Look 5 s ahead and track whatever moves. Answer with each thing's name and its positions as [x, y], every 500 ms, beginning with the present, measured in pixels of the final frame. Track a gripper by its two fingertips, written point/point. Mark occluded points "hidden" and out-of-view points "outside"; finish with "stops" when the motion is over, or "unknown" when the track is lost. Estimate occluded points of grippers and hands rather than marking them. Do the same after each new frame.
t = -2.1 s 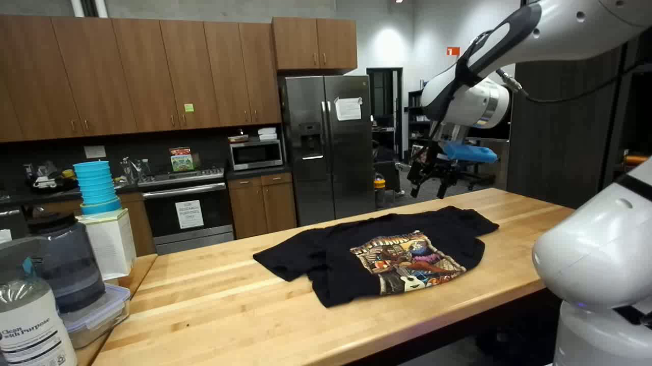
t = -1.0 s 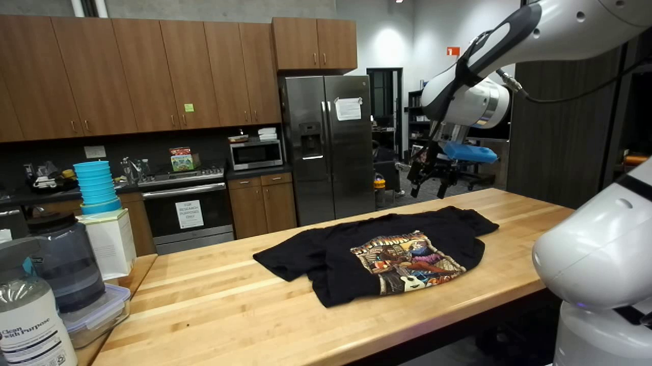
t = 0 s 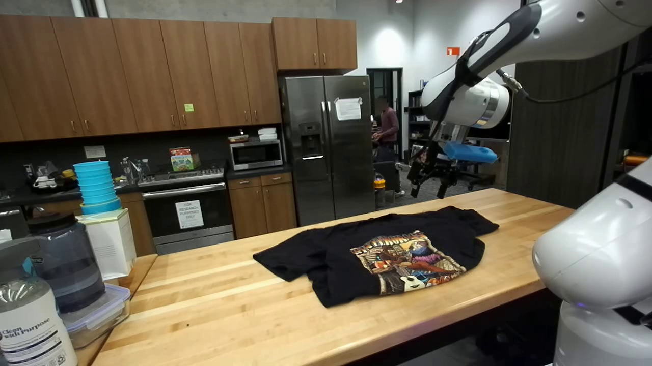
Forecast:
gripper: [438, 199]/[414, 198] [438, 199]/[414, 198] [438, 199]/[414, 198] [438, 199]/[414, 198] [438, 199]/[414, 198] [437, 198]/[413, 198] [426, 193]/[403, 194] [411, 201]/[388, 204] [390, 209]/[365, 213] [366, 214]/[338, 217] [341, 215]/[310, 215]

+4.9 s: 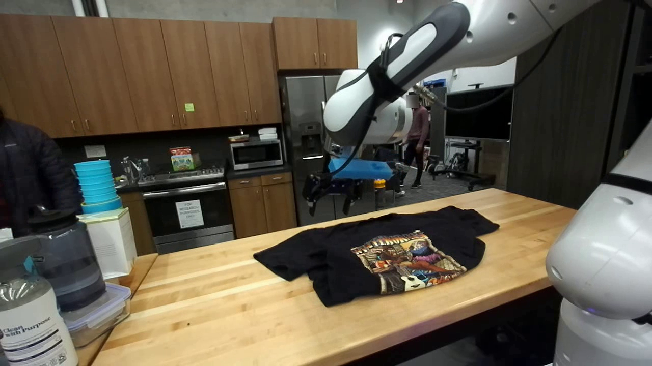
gripper: [343, 215]/[313, 216] [340, 212]/[311, 213] [339, 220]/[311, 222] [341, 227]/[313, 229] [349, 231]/[322, 233] [345, 242]/[318, 245] [342, 244]/[316, 247] [346, 246]/[319, 250] [338, 246]/[312, 251] [324, 264]/[296, 274] [333, 258]/[307, 267]

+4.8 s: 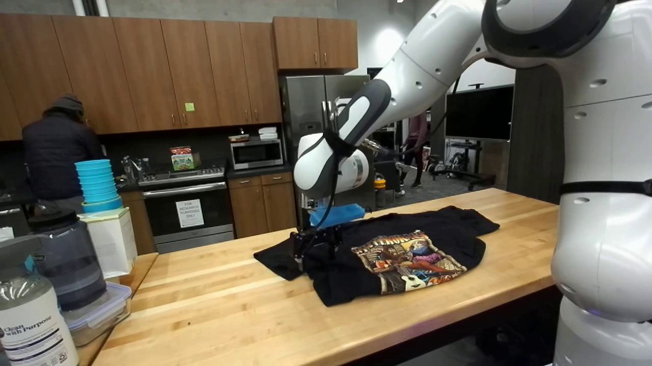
gripper: [331, 261]/[304, 271] [335, 257]/[309, 266] [325, 251]/[301, 263] [338, 237]/[321, 256] [360, 226]/[350, 249] [350, 228]/[337, 248] [341, 223]/[327, 243] [337, 220]/[322, 239] [337, 221]/[321, 240] [334, 223]/[318, 242] [321, 224]/[306, 242]

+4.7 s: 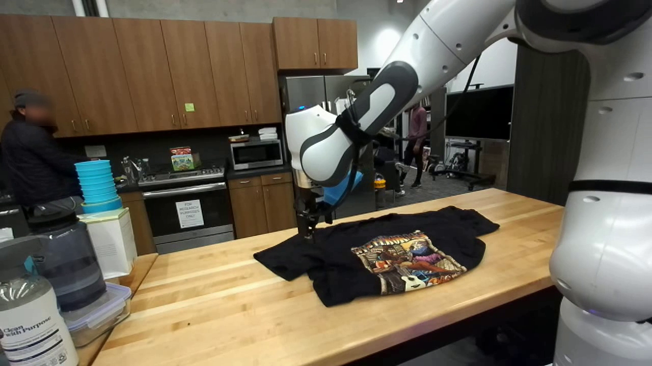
gripper: [328, 224]/[312, 243] [320, 226]/[304, 244] [319, 236]/[304, 254] [314, 242]/[302, 260] [321, 248]/[312, 266] [323, 250]/[322, 265] [317, 247]/[320, 262] [308, 250]/[313, 263] [313, 254]/[323, 261] [310, 257]/[323, 263] [309, 261]/[322, 266]

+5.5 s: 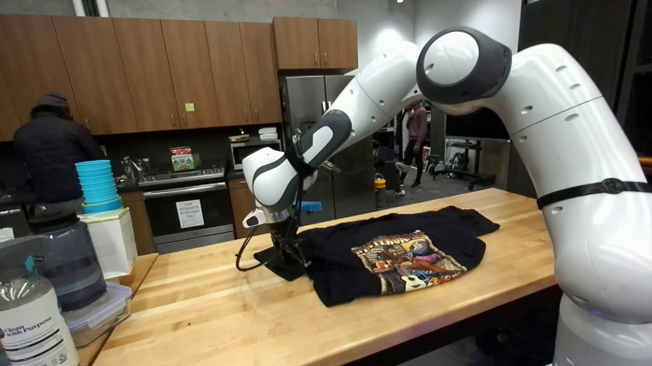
black printed t-shirt: [379, 253] [379, 253] [376, 253] [373, 252] [357, 254] [353, 249] [358, 241] [365, 240] [367, 242] stops
gripper: [291, 266]/[309, 273] [281, 265]/[301, 272] [285, 265]/[299, 270] [277, 264]/[279, 265] [257, 228]/[258, 229] [263, 197]/[264, 198] [285, 175]/[286, 177] [332, 165]/[332, 166] [355, 179]/[355, 180] [360, 196]/[360, 197] [365, 213]/[365, 214]

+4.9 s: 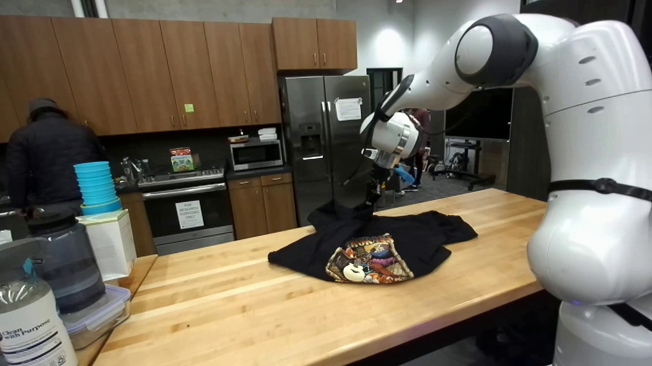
gripper: [365, 210]/[365, 210] [361, 214]/[362, 217] [352, 205]/[358, 213] [345, 172]/[351, 184] [364, 156]/[368, 169] [387, 170]/[389, 181] [418, 186]/[417, 198] [437, 198]/[433, 209] [449, 199]/[441, 210] [455, 201]/[445, 211] [459, 209]/[447, 219]

